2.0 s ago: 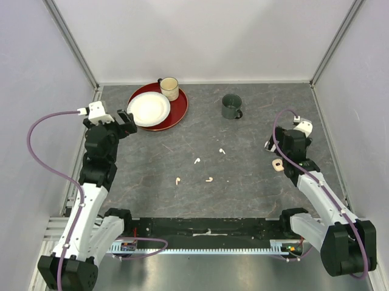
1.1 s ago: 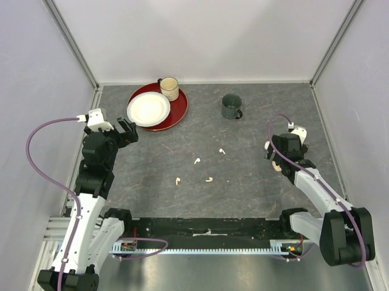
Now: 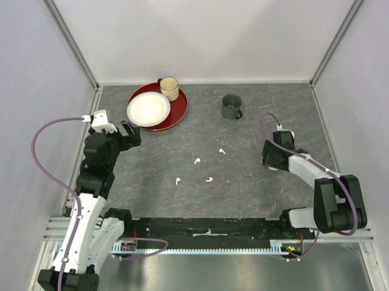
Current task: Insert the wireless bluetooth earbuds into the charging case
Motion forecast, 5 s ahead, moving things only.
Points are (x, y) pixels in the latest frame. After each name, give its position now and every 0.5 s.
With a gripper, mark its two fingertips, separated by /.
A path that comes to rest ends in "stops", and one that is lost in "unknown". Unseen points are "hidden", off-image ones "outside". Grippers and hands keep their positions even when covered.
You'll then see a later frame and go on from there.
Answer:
beige charging case: (274, 165) (266, 164) (258, 163) (258, 162) hidden (237, 153) (218, 151) (212, 155) (211, 156) (211, 157) (211, 153)
robot's left gripper: (118, 132)/(138, 128) (124, 135)/(143, 133) (126, 135)/(145, 134) (126, 135)/(145, 134) (130, 135)/(148, 135) (155, 142)/(168, 146) (180, 146)/(189, 152) (195, 151)/(204, 157) (203, 154)/(212, 159) (211, 157)/(213, 158) (209, 155)/(210, 155)
robot's right gripper: (263, 162)/(278, 166) (257, 162)/(270, 164) (251, 163)/(264, 164) (254, 163)/(266, 164) (253, 162)/(261, 162) (233, 151)/(241, 147) (218, 158)/(224, 150) (213, 162)/(217, 153) (211, 163)/(214, 153) (211, 162)/(215, 153) (208, 160)/(220, 143)

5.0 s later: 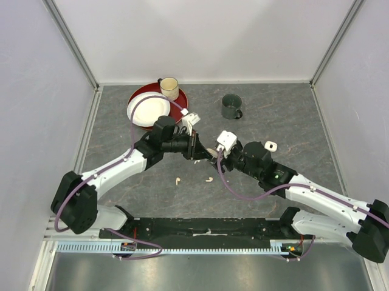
beige charging case: (211, 153) (195, 143) stops
robot's left gripper: (210, 155)/(211, 156) (195, 143)/(196, 144) (195, 141)/(196, 142) (196, 140)/(197, 142) (198, 141)/(199, 143) (197, 141)/(199, 143) (198, 141)/(199, 143) (197, 137)/(201, 145) (198, 137)/(202, 144) (199, 138)/(203, 145) (201, 139)/(204, 144)
robot's right gripper: (208, 160)/(219, 144) (215, 139)/(232, 135) (205, 136)/(208, 144) (202, 135)/(202, 145) (197, 137)/(198, 145) stops

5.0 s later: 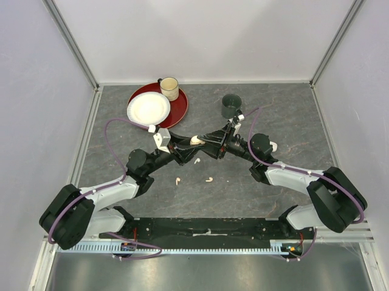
beige charging case: (197, 141) (196, 141) (196, 141) (197, 141) (195, 145) (191, 153) (191, 157) (190, 158) (188, 157) stops
robot's left gripper: (201, 139)/(204, 144) (202, 140)/(204, 145) (202, 140)/(205, 145) (203, 140)/(205, 144) (200, 144)/(202, 148) (194, 153)/(197, 157) (196, 157)/(198, 161) (196, 157)/(197, 162) (194, 156)/(196, 161) (193, 156)/(194, 161) (193, 159)/(195, 164)
robot's right gripper: (198, 138)/(196, 145) (197, 139)/(196, 146) (197, 139)/(196, 146) (198, 139)/(196, 146) (196, 134)/(202, 140) (199, 155)/(211, 146) (197, 160)/(210, 151) (195, 159)/(208, 151) (193, 158)/(205, 150) (192, 158)/(203, 150) (190, 151)/(202, 143)

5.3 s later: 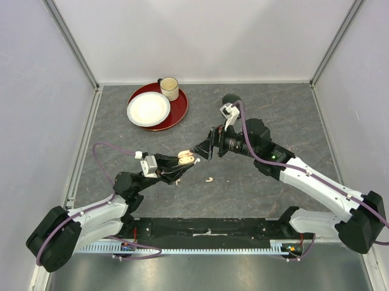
beige charging case: (186, 158) (175, 156) (162, 153) (157, 151) stops
beige earbud: (209, 179) (209, 179) (209, 179) (209, 179) (209, 179) (209, 179) (209, 179) hidden hidden hidden (220, 179)
robot's left gripper: (191, 158)/(193, 163) (182, 156)/(184, 161) (166, 151)/(170, 155) (162, 150)/(166, 153) stops
robot's right gripper: (192, 148)/(204, 141) (214, 128)/(231, 130) (211, 164)/(225, 171) (206, 171)/(216, 178) (208, 172)/(216, 178) (209, 175)/(216, 180) (210, 176)/(214, 179) (211, 176)/(214, 178) (218, 175)/(220, 174) (217, 176)/(226, 172) (216, 170)/(226, 172)

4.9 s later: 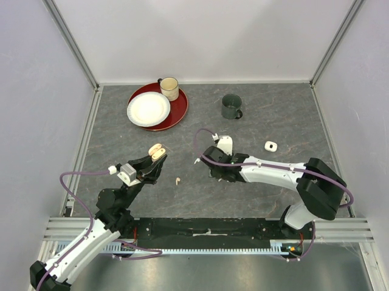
beige charging case: (157, 152) (157, 152) (158, 152) (158, 152) (158, 152) (162, 152) (172, 153) (181, 155) stops
beige earbud: (220, 179) (219, 179) (219, 179) (219, 179) (219, 179) hidden hidden (204, 137) (196, 143) (190, 148) (184, 153)
robot's left gripper: (162, 151)/(166, 154) (162, 151)/(166, 154) (163, 151)/(167, 154) (163, 151)/(167, 154) (163, 151)/(167, 154) (167, 152)/(171, 155) (177, 153)/(180, 157) (186, 156)/(189, 160) stops
robot's right gripper: (214, 171)/(225, 170) (217, 173)/(227, 176) (219, 175)/(226, 177) (220, 174)/(224, 176) (220, 174)/(223, 175) (221, 157)/(224, 157) (218, 137)/(221, 137) (203, 137)/(206, 135) (188, 148)/(191, 146) (186, 148)/(189, 146) (185, 150)/(188, 148)

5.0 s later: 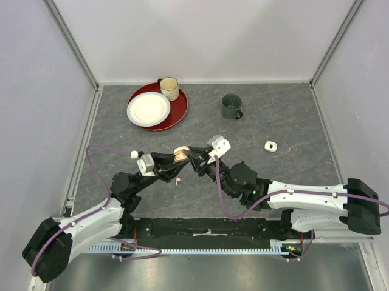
beige charging case: (181, 154) (181, 153) (181, 152) (180, 151) (177, 149) (171, 142) (168, 136) (163, 142) (148, 149) stops
beige earbud: (184, 153) (183, 153) (182, 153) (181, 153) (178, 151) (173, 144) (170, 138) (165, 144) (149, 151) stops
robot's left gripper: (187, 154)/(189, 159) (187, 155)/(189, 159) (186, 153)/(188, 158) (185, 153)/(188, 157) (182, 150)/(185, 154) (177, 144)/(180, 148) (172, 126)/(176, 130) (170, 142)/(173, 145) (153, 149)/(157, 152) stops
robot's right gripper: (185, 149)/(188, 147) (185, 150)/(187, 148) (184, 154)/(186, 151) (175, 160)/(189, 147) (206, 123)/(229, 120) (227, 127)/(247, 131) (225, 137)/(243, 146) (216, 144)/(234, 152) (187, 165)/(202, 170) (175, 173)/(186, 177) (175, 172)/(184, 176)

